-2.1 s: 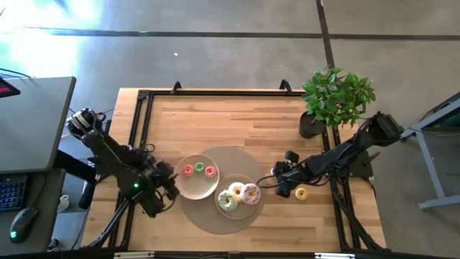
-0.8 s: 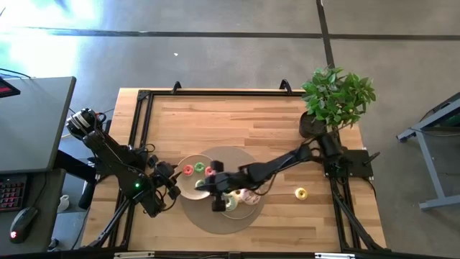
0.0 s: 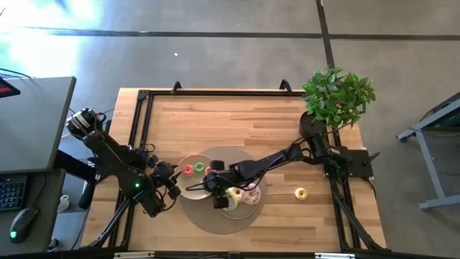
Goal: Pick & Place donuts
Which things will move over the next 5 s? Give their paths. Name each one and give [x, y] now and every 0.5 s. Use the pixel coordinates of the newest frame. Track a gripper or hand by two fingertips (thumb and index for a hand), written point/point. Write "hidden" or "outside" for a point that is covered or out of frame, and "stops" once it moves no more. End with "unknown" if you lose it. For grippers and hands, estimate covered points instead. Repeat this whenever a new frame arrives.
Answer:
small yellow donut: [301, 194] [301, 194] hidden hidden hidden hidden [213, 183] [201, 185] [194, 188] stops
robot's left gripper: [179, 166]/[183, 172] [179, 167]/[183, 172] [180, 167]/[183, 173] [180, 167]/[184, 172] [180, 167]/[184, 172] [180, 167]/[184, 172] [181, 166]/[185, 171] [182, 163]/[186, 169] [182, 164]/[186, 169] [181, 162]/[185, 168] [162, 137]/[166, 143]
robot's right gripper: [209, 191]/[209, 186] [216, 182]/[215, 176] [266, 195]/[265, 189] [297, 200]/[299, 195] [298, 197]/[299, 194] [293, 198]/[293, 198] [240, 182]/[240, 182] [199, 185]/[199, 185] [197, 190]/[197, 188] [203, 181]/[203, 175] [250, 155]/[251, 149]

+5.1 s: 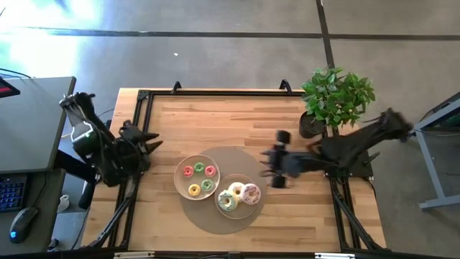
robot's left gripper: [160, 135]/[163, 141] [172, 154]/[173, 160] [169, 143]/[169, 150] [177, 152]/[176, 159] [182, 149]/[181, 156] [182, 145]/[183, 151] stops
robot's right gripper: [259, 159]/[260, 153] [283, 167]/[282, 161] [292, 163]/[292, 157] [293, 163]/[293, 157] [291, 160]/[290, 155] [289, 158]/[288, 152] stops

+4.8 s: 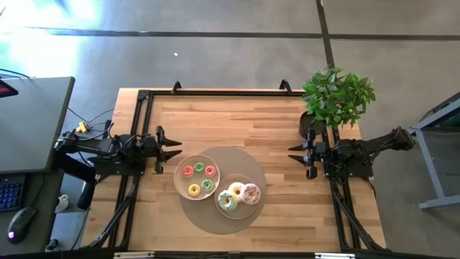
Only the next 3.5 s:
human hand: outside outside outside [0, 227]/[5, 217] [4, 227]/[16, 213] [6, 229]/[24, 214] stops

